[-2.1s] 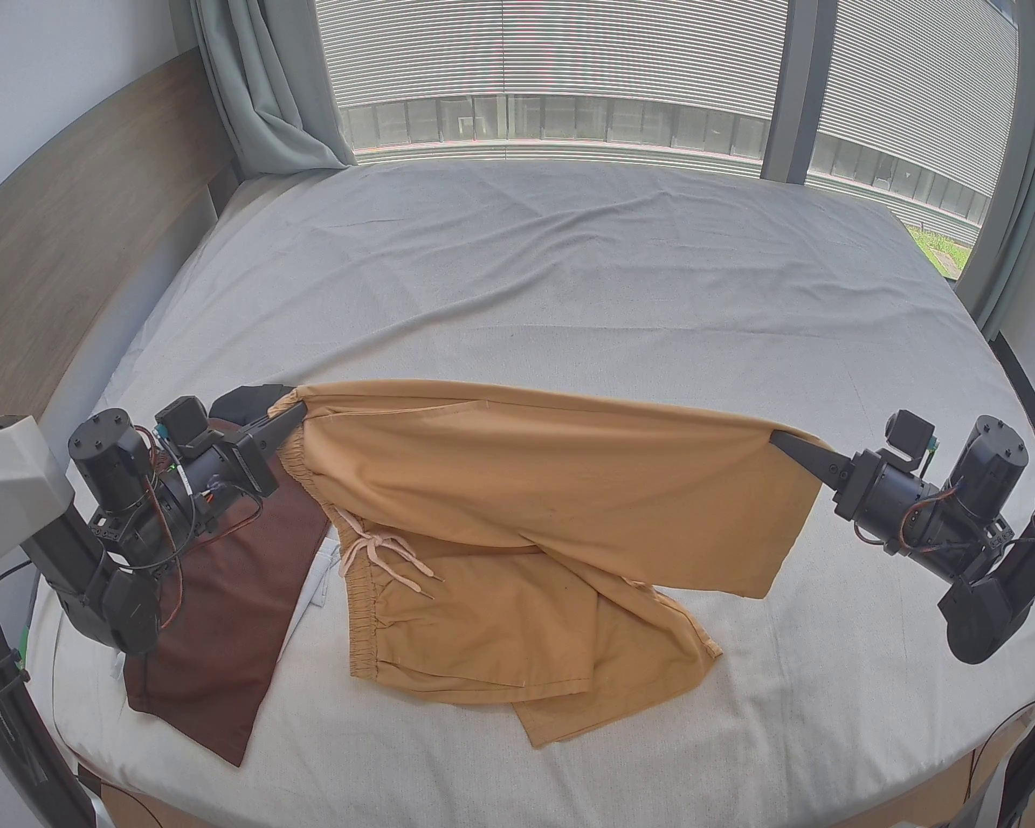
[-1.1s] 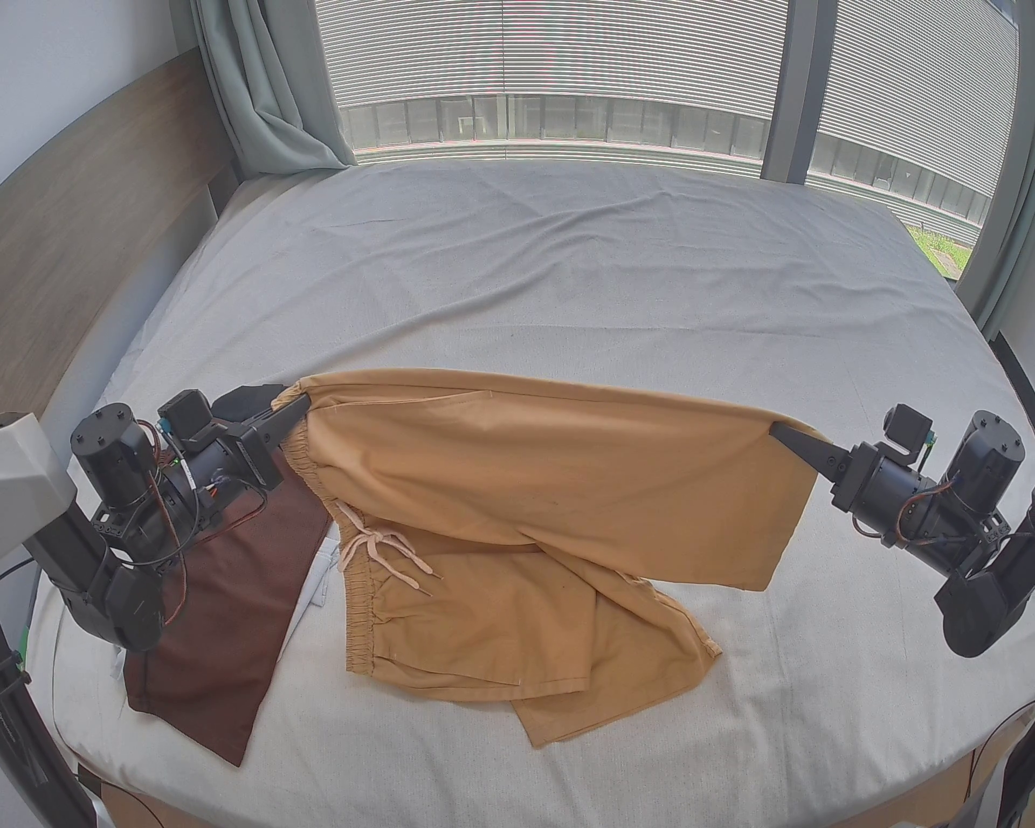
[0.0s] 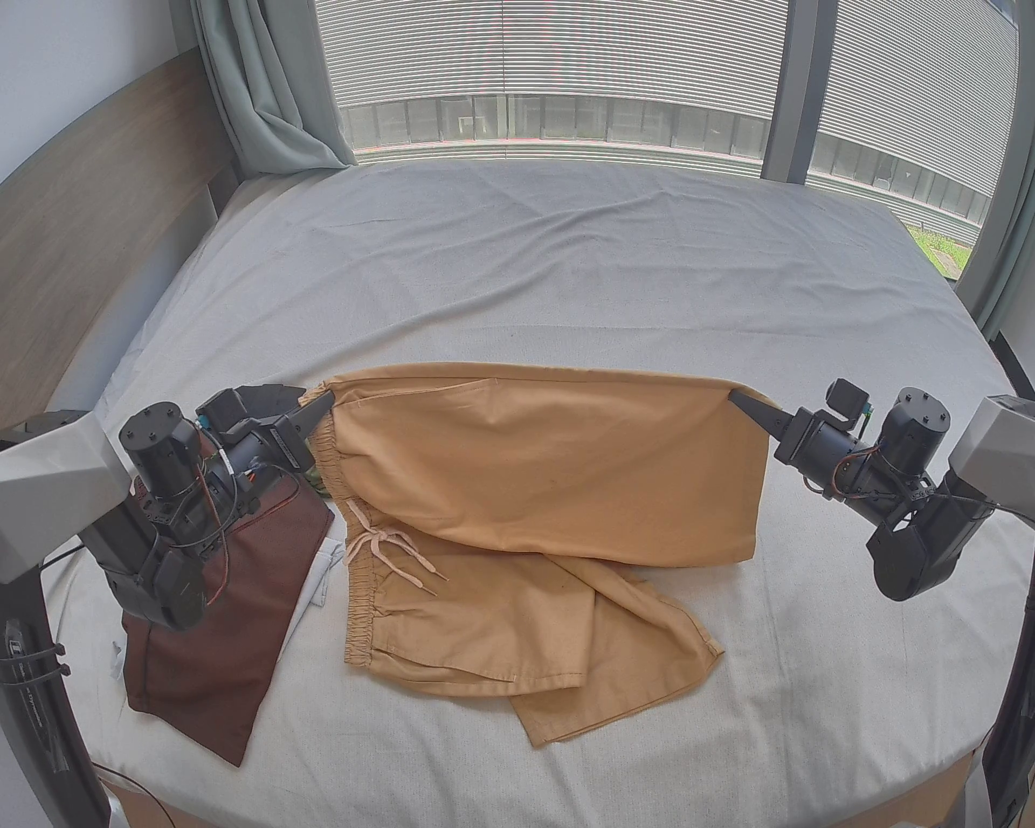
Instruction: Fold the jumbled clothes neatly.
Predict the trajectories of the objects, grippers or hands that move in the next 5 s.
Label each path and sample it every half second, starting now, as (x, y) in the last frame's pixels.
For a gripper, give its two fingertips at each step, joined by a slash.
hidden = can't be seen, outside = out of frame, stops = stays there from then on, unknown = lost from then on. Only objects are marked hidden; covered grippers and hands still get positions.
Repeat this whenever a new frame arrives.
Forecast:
tan drawstring shorts: (537, 530) (540, 529) (539, 530) (539, 534) (537, 539) (537, 554) stops
robot's left gripper: (329, 399)/(332, 398) (345, 392)/(347, 391) (352, 390)/(355, 390) (361, 395)/(364, 394) (357, 401)/(372, 394) (346, 425)/(386, 400) (335, 444)/(379, 422) (306, 471)/(351, 459) (294, 485)/(341, 494) (299, 514)/(349, 545) (307, 542)/(357, 583)
robot's right gripper: (733, 393)/(734, 393) (727, 389)/(728, 390) (715, 386)/(716, 386) (706, 383)/(707, 384) (703, 382)/(710, 386) (708, 384)/(729, 397) (706, 423)/(732, 435) (702, 469)/(732, 474) (718, 497)/(747, 495) (714, 515)/(745, 503) (714, 536)/(745, 522)

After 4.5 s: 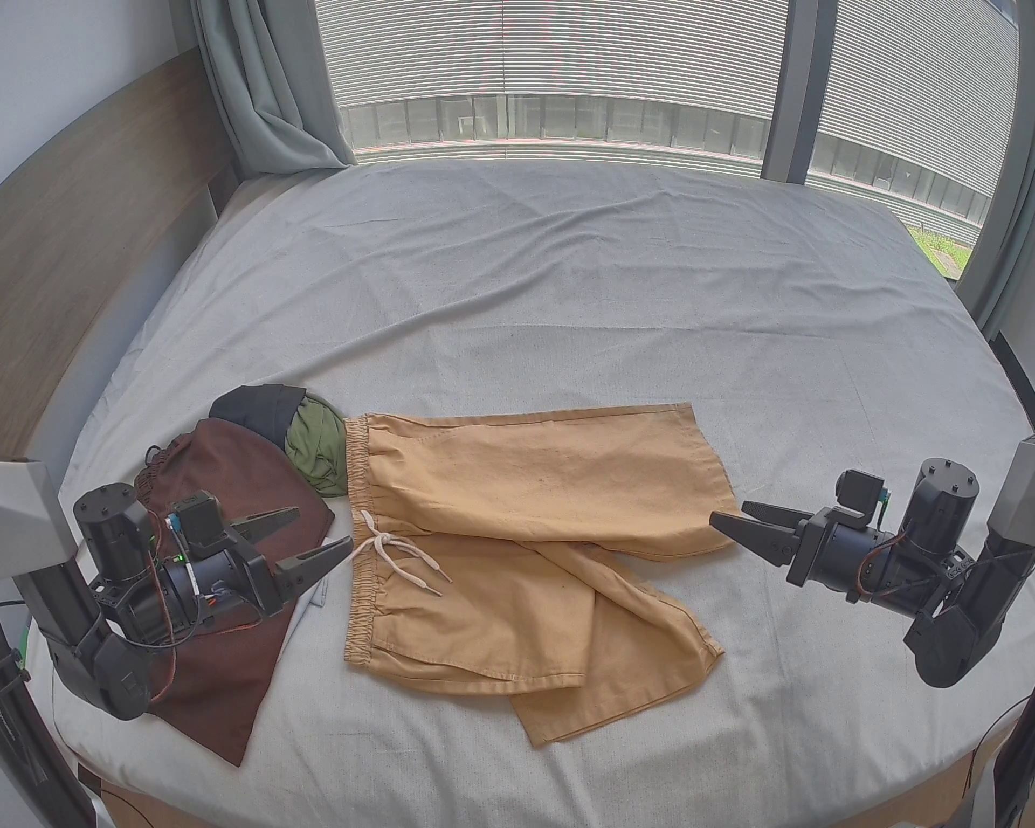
robot's left gripper: (299, 514)/(349, 545) (307, 542)/(357, 583) (317, 571)/(367, 614) (318, 574)/(366, 617) (318, 574)/(367, 617) (318, 575)/(367, 619) (320, 577)/(369, 621) stops
robot's right gripper: (714, 515)/(745, 503) (714, 536)/(745, 522) (699, 612)/(735, 594) (701, 653)/(739, 639) (697, 655)/(732, 657) (700, 651)/(709, 653) (715, 636)/(716, 637) (735, 591)/(737, 591) (748, 551)/(750, 552) (735, 528)/(737, 528) (726, 525)/(728, 526)

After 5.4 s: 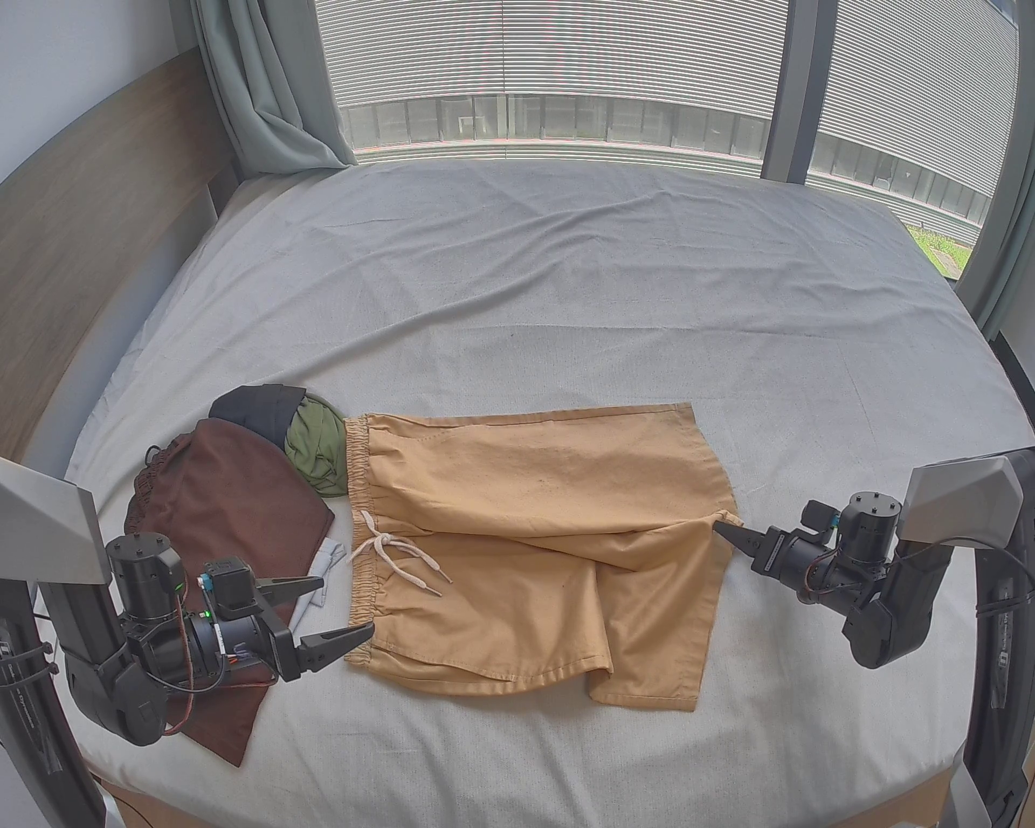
robot's left gripper: (323, 584)/(371, 628) (325, 587)/(373, 633) (326, 588)/(373, 634) (325, 590)/(373, 634) (325, 591)/(373, 635) (326, 591)/(373, 636) (327, 596)/(374, 640) (324, 616)/(370, 653) (334, 646)/(379, 671) (349, 651)/(395, 662) (371, 654)/(380, 656)
robot's right gripper: (717, 522)/(744, 531) (707, 585)/(744, 580) (697, 653)/(731, 636) (681, 686)/(716, 665) (667, 707)/(702, 685) (664, 702)/(691, 685) (676, 690)/(678, 689) stops

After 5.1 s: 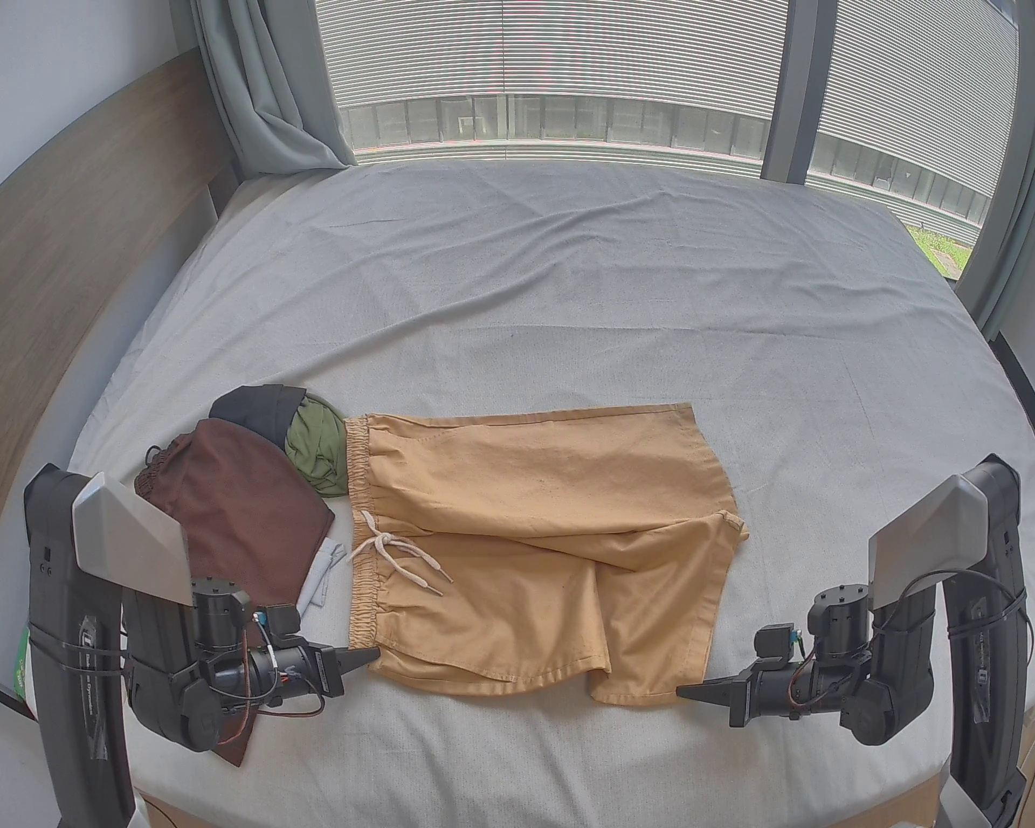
tan drawstring shorts: (540, 550) (545, 553) (547, 561) (547, 572) (547, 580) (547, 585) (547, 589) (545, 587) (546, 580) (547, 572) (548, 564)
robot's left gripper: (375, 653)/(378, 654) (370, 656)/(374, 656) (358, 668)/(362, 669) (348, 679)/(352, 680) (345, 685)/(349, 686) (343, 696)/(346, 697) (337, 705)/(340, 707) (340, 690)/(344, 692) (345, 662)/(349, 664) (347, 624)/(350, 626) (341, 605)/(344, 606)
robot's right gripper: (679, 688)/(681, 687) (701, 691)/(703, 690) (723, 692)/(725, 691) (731, 708)/(733, 707) (737, 720)/(739, 719) (740, 724)/(742, 722) (739, 727)/(741, 725) (739, 711)/(741, 709) (740, 676)/(742, 674) (745, 648)/(747, 646) (752, 632)/(754, 630)

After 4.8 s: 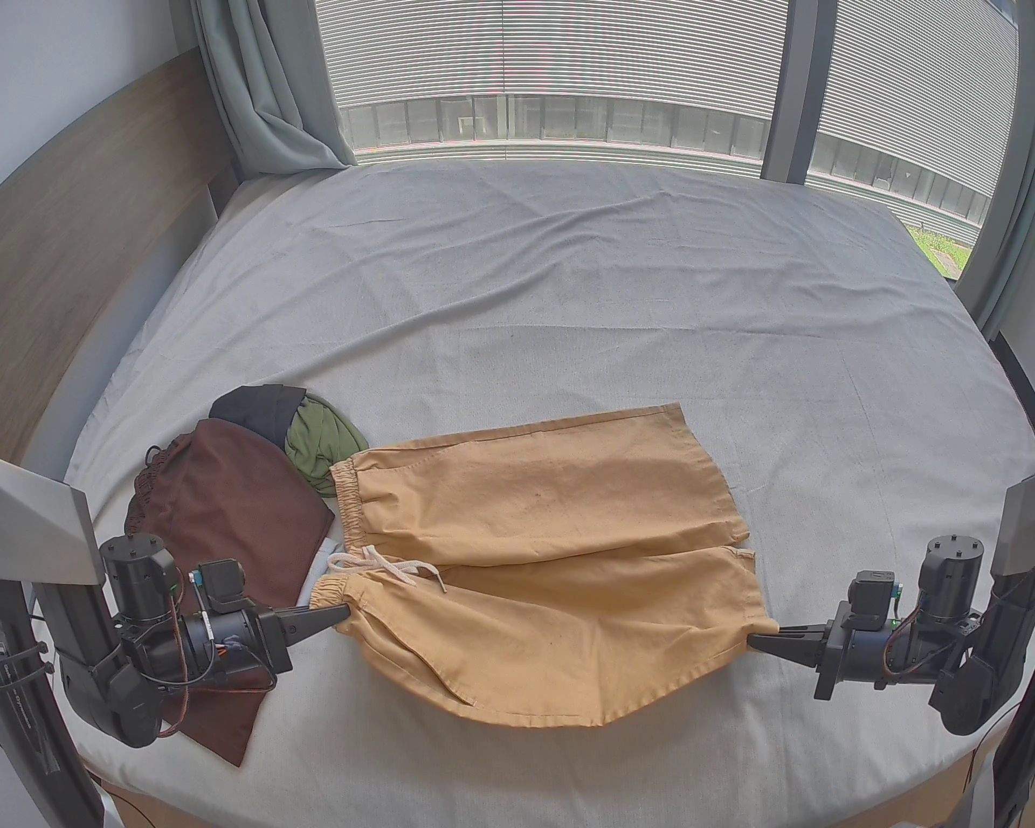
tan drawstring shorts: (548, 568) (548, 558) (545, 537) (542, 527) (540, 517) (542, 506) (546, 498) (547, 495) (547, 493) (546, 488) (545, 481)
robot's left gripper: (343, 610)/(346, 612) (334, 587)/(337, 587) (326, 555)/(329, 555) (323, 549)/(326, 549) (321, 541)/(324, 541) (314, 518)/(317, 517) (316, 492)/(319, 491) (318, 477)/(322, 475) (322, 477)/(325, 475) (325, 472)/(328, 470) (328, 460)/(332, 458)
robot's right gripper: (750, 637)/(751, 635) (757, 624)/(758, 622) (764, 595)/(766, 593) (765, 553)/(767, 551) (762, 533)/(764, 531) (752, 482)/(754, 480) (746, 428)/(747, 428) (751, 410)/(752, 410) (743, 401)/(745, 401) (730, 396)/(732, 396) (723, 388)/(724, 388)

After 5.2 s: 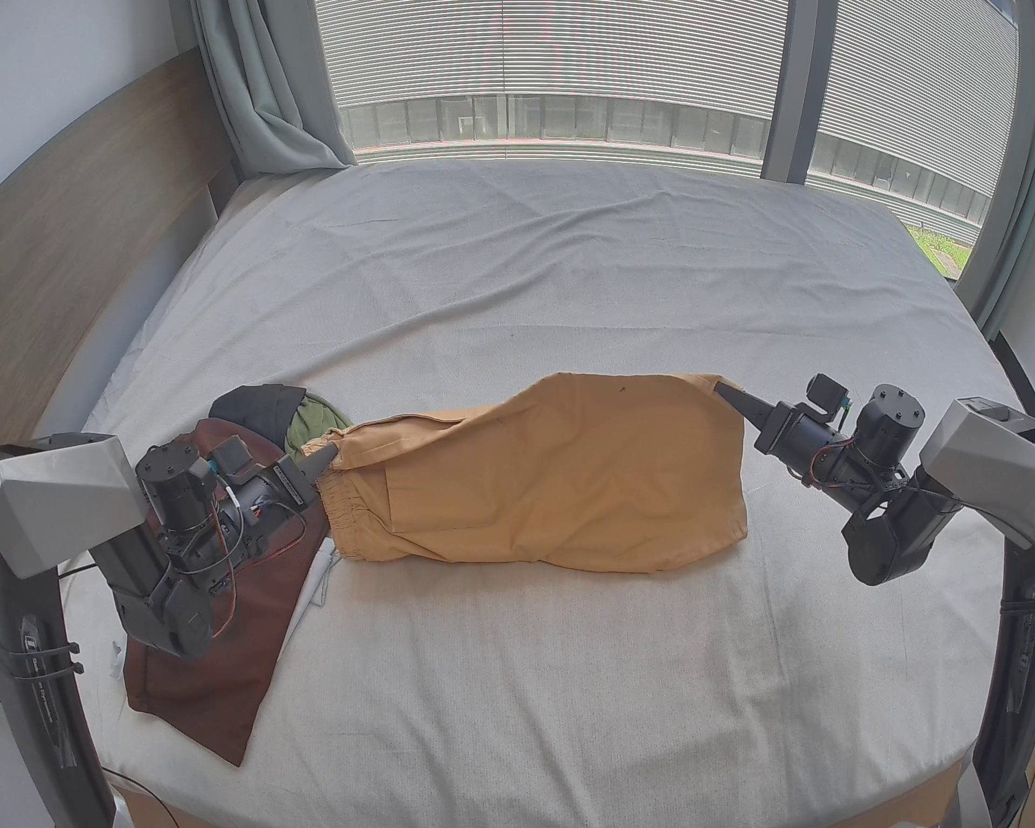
robot's left gripper: (331, 452)/(334, 450) (337, 448)/(341, 446) (335, 449)/(343, 444) (317, 448)/(355, 422) (314, 438)/(354, 411) (319, 441)/(361, 420) stops
robot's right gripper: (719, 384)/(721, 384) (705, 388)/(707, 389) (696, 392)/(698, 393) (688, 403)/(716, 411) (699, 467)/(727, 478) (684, 519)/(715, 528) (651, 565)/(685, 572) (636, 575)/(671, 582) (622, 539)/(657, 552) (616, 537)/(644, 548) (637, 551)/(639, 551)

